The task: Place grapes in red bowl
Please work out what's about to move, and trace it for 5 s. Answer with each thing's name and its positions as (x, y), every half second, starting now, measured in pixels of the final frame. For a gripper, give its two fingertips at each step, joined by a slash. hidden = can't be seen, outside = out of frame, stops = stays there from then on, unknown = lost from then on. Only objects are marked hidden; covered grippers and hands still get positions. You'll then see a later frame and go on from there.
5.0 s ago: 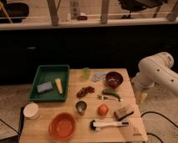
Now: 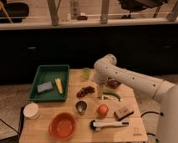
robot's right gripper: (99, 96)/(95, 81) (97, 96)/(93, 81) (95, 97)/(91, 82) (94, 97)/(89, 83) (93, 98)/(89, 83) (93, 98)/(88, 84) (94, 98)/(88, 85) (94, 98)/(89, 85) (93, 95)/(90, 88) (92, 90)/(92, 89) (91, 89)/(90, 87)

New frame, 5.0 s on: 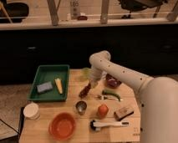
dark red grapes: (85, 91) (84, 89) (82, 87) (80, 86) (78, 84) (76, 83) (74, 81) (72, 79) (70, 78) (69, 76) (67, 75)
robot's right gripper: (91, 89)/(90, 87) (89, 87)/(88, 85) (87, 87)/(86, 85) (83, 86)/(82, 85) (81, 85)/(80, 83) (80, 83)/(79, 82) (77, 80)/(77, 79) (75, 78)/(74, 77) (74, 76)/(73, 75) (71, 74)/(71, 73) (69, 71)/(69, 70)

